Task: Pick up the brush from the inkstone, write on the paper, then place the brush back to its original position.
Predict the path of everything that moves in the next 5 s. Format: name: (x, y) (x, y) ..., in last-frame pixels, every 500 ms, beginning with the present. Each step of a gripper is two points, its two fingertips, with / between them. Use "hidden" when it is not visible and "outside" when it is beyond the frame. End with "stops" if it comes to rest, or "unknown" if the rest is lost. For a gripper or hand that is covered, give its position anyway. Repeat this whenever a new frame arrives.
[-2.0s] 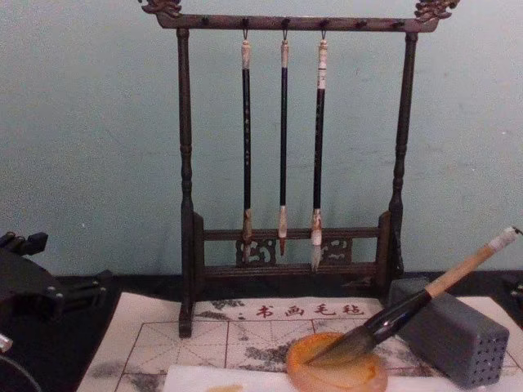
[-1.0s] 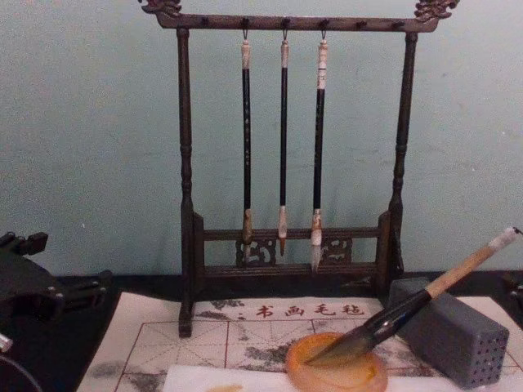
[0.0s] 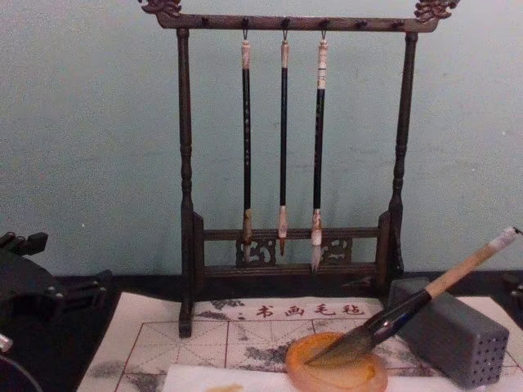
right gripper: (503, 284)/(521, 327) (503, 284)/(521, 327) (503, 284)/(521, 327) (495, 261)/(521, 307) (473, 252)/(512, 300) (450, 243)/(500, 292) (436, 236)/(489, 289) (429, 232)/(484, 285) (429, 232)/(482, 285) (431, 238)/(476, 279) (441, 248)/(458, 261)

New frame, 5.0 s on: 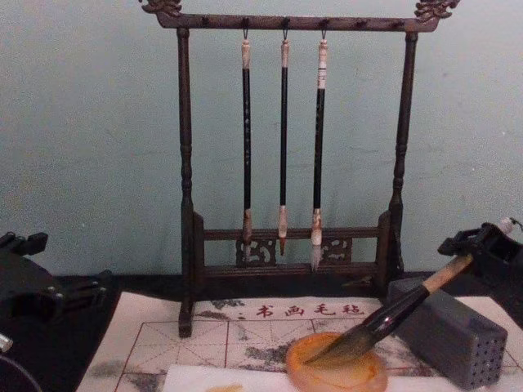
large calligraphy brush with wooden handle: (405, 301) (405, 300) (409, 295) (414, 277) (422, 268) (431, 266) (451, 269) (470, 273) (487, 274) (496, 280) (490, 292)
right gripper: (441, 248)/(458, 261) (444, 250)/(456, 259) (445, 241)/(457, 249) (446, 218)/(458, 226) (453, 204)/(464, 210) (463, 198)/(473, 201) (482, 201)/(491, 203) (500, 203)/(509, 206) (511, 197)/(518, 201) (511, 203)/(520, 202) (497, 222)/(512, 211)

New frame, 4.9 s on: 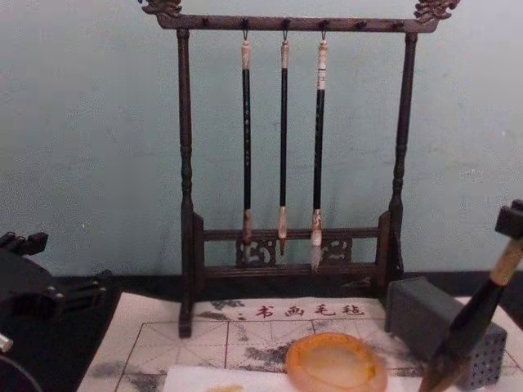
large calligraphy brush with wooden handle: (492, 291) (481, 295) (480, 301) (481, 307) (489, 305) (500, 299) (502, 267) (467, 239) (434, 237) (412, 263) (404, 281)
right gripper: (499, 221)/(514, 210) (487, 227)/(502, 215) (486, 233)/(501, 220) (488, 240)/(503, 225) (498, 234)/(510, 221) (511, 225)/(518, 215) (521, 189)/(521, 189) (491, 165)/(498, 168) (460, 168)/(471, 174) (441, 202)/(453, 211) (437, 224)/(450, 234)

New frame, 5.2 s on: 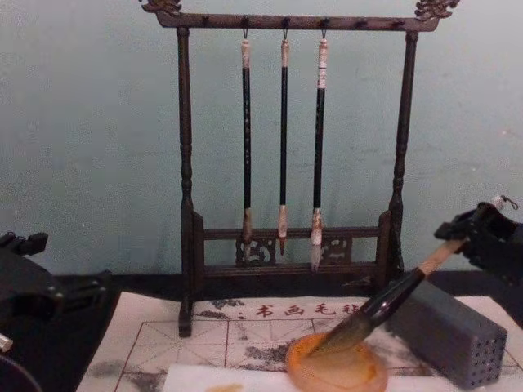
large calligraphy brush with wooden handle: (403, 287) (403, 294) (402, 297) (403, 298) stops
right gripper: (438, 232)/(451, 242) (439, 240)/(452, 250) (438, 243)/(452, 254) (433, 239)/(459, 262) (426, 230)/(473, 275) (426, 224)/(480, 277) (444, 233)/(497, 285) (462, 264)/(512, 310) (455, 304)/(506, 343) (450, 327)/(503, 361) (450, 327)/(503, 361)

